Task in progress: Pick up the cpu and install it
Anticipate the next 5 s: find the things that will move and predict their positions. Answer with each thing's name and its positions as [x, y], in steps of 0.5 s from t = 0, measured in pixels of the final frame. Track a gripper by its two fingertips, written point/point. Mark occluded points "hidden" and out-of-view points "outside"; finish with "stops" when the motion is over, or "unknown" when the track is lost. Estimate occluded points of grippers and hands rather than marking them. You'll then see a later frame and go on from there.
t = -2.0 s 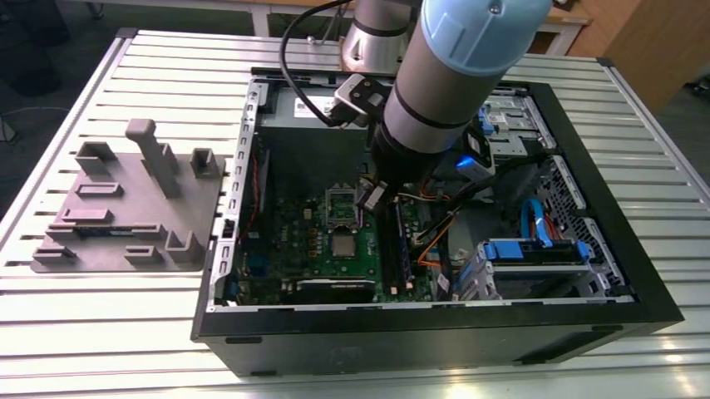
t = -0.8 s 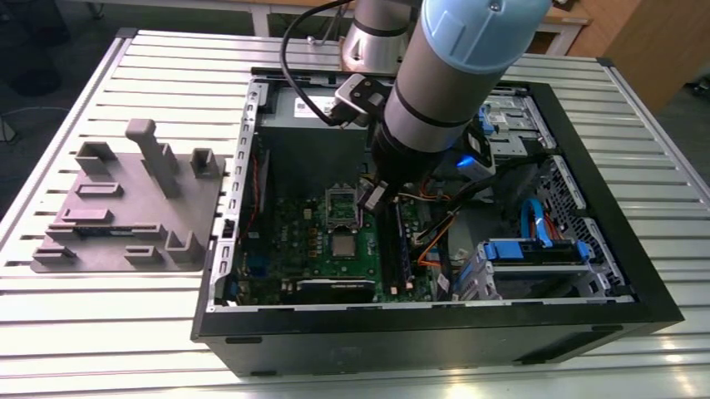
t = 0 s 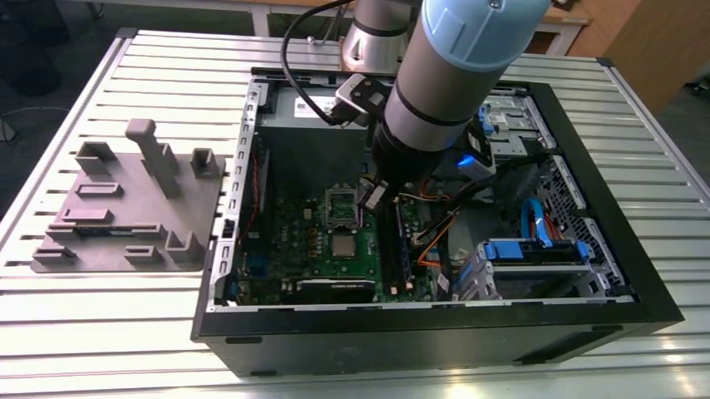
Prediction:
gripper: [380, 204]/[380, 204] [380, 204]/[380, 204] [380, 204]/[380, 205] [380, 205]/[380, 205] [380, 200]/[380, 200] [380, 198]/[380, 198] [379, 198]/[379, 198] [378, 191]/[378, 191] stops

